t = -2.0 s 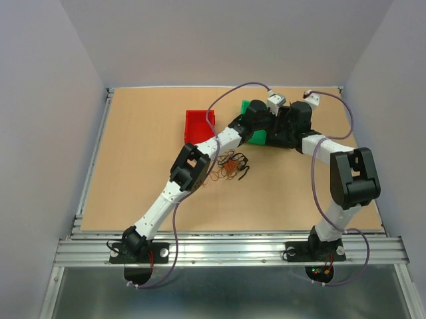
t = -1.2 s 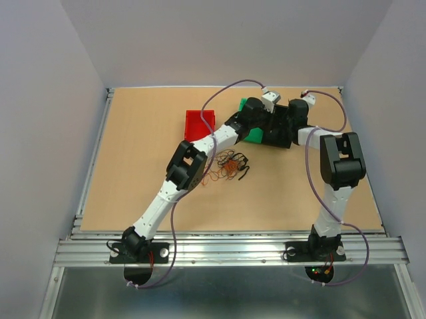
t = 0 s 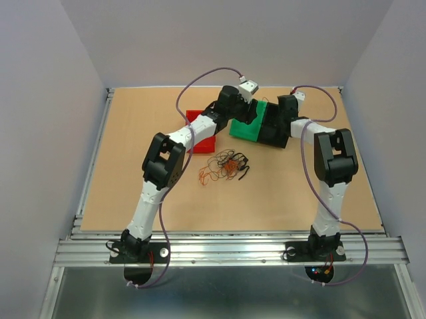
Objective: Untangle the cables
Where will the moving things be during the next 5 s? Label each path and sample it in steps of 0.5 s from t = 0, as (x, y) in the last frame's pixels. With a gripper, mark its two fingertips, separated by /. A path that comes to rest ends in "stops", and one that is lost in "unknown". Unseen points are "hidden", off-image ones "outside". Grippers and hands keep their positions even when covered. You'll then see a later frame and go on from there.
green bin: (248, 120) (247, 119) (247, 118) (247, 118) (246, 118) (245, 118) (244, 117) (243, 116) stops
black bin: (275, 125) (274, 123) (274, 123) (274, 123) (273, 123) (272, 123) (270, 124) (269, 123) (268, 123) stops
robot's left gripper: (247, 109)/(256, 115) (253, 93)/(264, 99) (251, 103)/(260, 107) (254, 92)/(263, 96) (255, 95)/(263, 98) (263, 101)/(263, 101) (265, 109)/(265, 109) (265, 113)/(265, 113) (265, 115)/(265, 115) stops
robot's right gripper: (282, 122)/(282, 122) (280, 120)/(280, 120) (280, 119)/(280, 119) (279, 119)/(279, 119) (278, 119)/(278, 119) (277, 120)/(277, 120) (272, 120)/(272, 120) (271, 120)/(271, 120) (271, 120)/(271, 120) (269, 118)/(269, 118) (266, 118)/(271, 121)

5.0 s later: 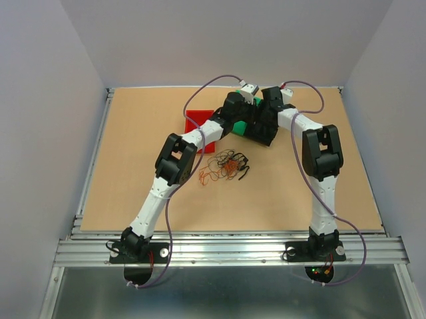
green bin: (242, 114) (242, 114) (241, 113) (240, 113) (242, 117) (255, 134) stops
black bin: (265, 123) (265, 123) (265, 123) (264, 125) (266, 133) (279, 154) stops
robot's left gripper: (261, 115)/(261, 115) (264, 118)/(264, 118) (264, 123)/(264, 123) (268, 131)/(268, 131) (271, 144)/(271, 144) (286, 168)/(286, 168) (278, 153)/(288, 160) (253, 136)/(264, 147) (228, 150)/(235, 161) (234, 147)/(241, 159) (243, 158)/(249, 168)
robot's right gripper: (266, 118)/(271, 121) (270, 111)/(276, 115) (274, 112)/(280, 115) (285, 117)/(290, 120) (308, 123)/(313, 129) (317, 125)/(323, 131) (324, 127)/(331, 134) (303, 135)/(310, 140) (293, 149)/(301, 153) stops

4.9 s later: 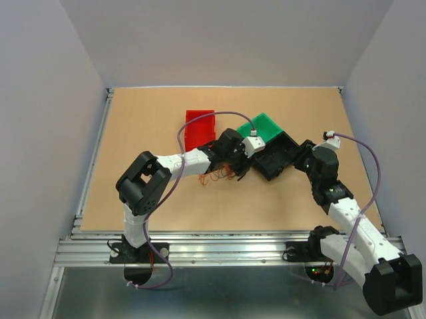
thick black cable: (238, 163) (238, 163) (237, 159) (212, 152) (216, 153) (221, 156) (216, 140) (213, 152) (211, 162) (219, 157) (222, 158)
orange cable: (221, 171) (221, 171) (220, 170) (209, 167) (210, 170) (212, 171) (215, 176) (219, 179) stops
thin grey cable: (224, 163) (224, 163) (225, 164) (209, 163) (213, 169) (215, 170) (220, 174) (221, 176) stops
robot's left gripper: (242, 159)/(249, 169) (247, 160)/(247, 160) (234, 142)/(234, 142) (216, 129)/(216, 129) (219, 133)/(219, 133) (222, 139)/(222, 139) (201, 64)/(201, 64) (187, 85)/(187, 85) (212, 125)/(212, 125) (224, 140)/(224, 140) (233, 148)/(233, 148)
robot's right gripper: (291, 149)/(298, 153) (289, 149)/(297, 153) (287, 150)/(294, 153) (262, 152)/(270, 152) (218, 157)/(226, 151) (210, 145)/(215, 140) (208, 148)/(210, 146) (210, 151)/(210, 151) (211, 148)/(211, 148) (223, 141)/(223, 141) (230, 144)/(230, 144)

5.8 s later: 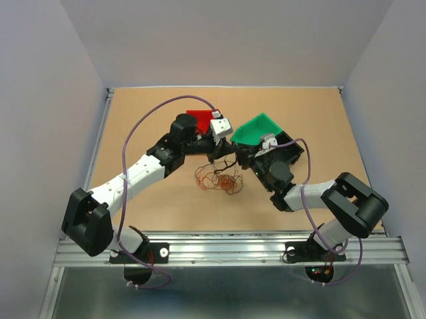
thick black cable: (226, 161) (229, 165) (225, 166) (233, 163) (256, 146) (268, 145) (273, 147) stops
robot's left gripper: (235, 150)/(235, 150) (236, 154)/(236, 154) (239, 158)/(239, 158) (224, 141)/(229, 152) (219, 129)/(227, 142) (220, 131)/(227, 144) (222, 134)/(229, 146) (223, 139)/(230, 150) stops
robot's right gripper: (234, 144)/(237, 143) (231, 146)/(236, 143) (231, 150)/(232, 150) (243, 148)/(243, 148) (268, 137)/(268, 137) (286, 137)/(286, 137) (287, 146)/(287, 146) (285, 144)/(285, 144) (287, 144)/(288, 144) (286, 135)/(294, 138) (264, 135)/(278, 137)

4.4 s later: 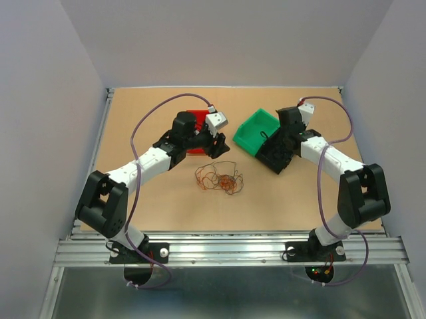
thick black cable: (275, 146) (275, 146) (276, 145) (276, 144) (277, 144) (280, 143) (285, 148) stops
thin grey cable: (222, 177) (222, 177) (222, 177) (222, 177) (222, 177) (222, 177) (222, 177) (222, 177) (222, 177) (224, 177) (230, 172)
robot's left gripper: (223, 139)/(230, 149) (223, 139)/(230, 149) (223, 136)/(230, 146) (223, 136)/(230, 146) (223, 136)/(230, 147) (225, 139)/(232, 150) (236, 152)/(241, 167) (230, 163)/(232, 178) (228, 169)/(229, 184) (228, 178)/(228, 178) (240, 151)/(240, 151)
robot's right gripper: (287, 135)/(293, 137) (267, 137)/(281, 139) (260, 135)/(273, 136) (267, 133)/(268, 133) (274, 139)/(274, 139) (275, 140)/(276, 141) (280, 141)/(291, 146) (276, 148)/(290, 152) (275, 148)/(289, 151) (273, 148)/(287, 151) (237, 170)/(245, 160)

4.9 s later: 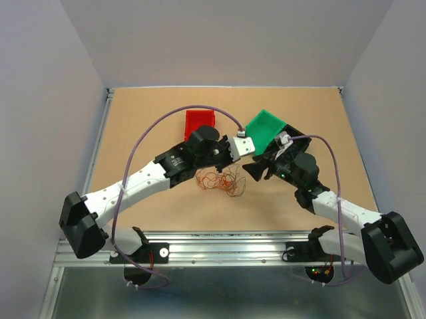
thin grey cable: (229, 177) (234, 152) (229, 117) (201, 113) (205, 118) (200, 124) (194, 122) (194, 117) (200, 124) (200, 124) (202, 133)
robot's left gripper: (238, 156)/(238, 156) (248, 128)/(248, 128) (230, 74)/(230, 74) (206, 84)/(206, 84) (202, 95)/(202, 95) (205, 107)/(205, 107) (193, 100)/(193, 100) (186, 95)/(186, 95) (198, 103)/(198, 103) (188, 98)/(188, 98) (198, 107)/(198, 107)
robot's right gripper: (242, 166)/(250, 158) (224, 178)/(227, 169) (219, 169)/(219, 169) (221, 165)/(222, 161) (231, 161)/(234, 157) (237, 158)/(240, 155) (239, 158)/(242, 155) (238, 159)/(242, 156) (238, 159)/(241, 156) (238, 159)/(241, 156) (242, 159)/(245, 156)

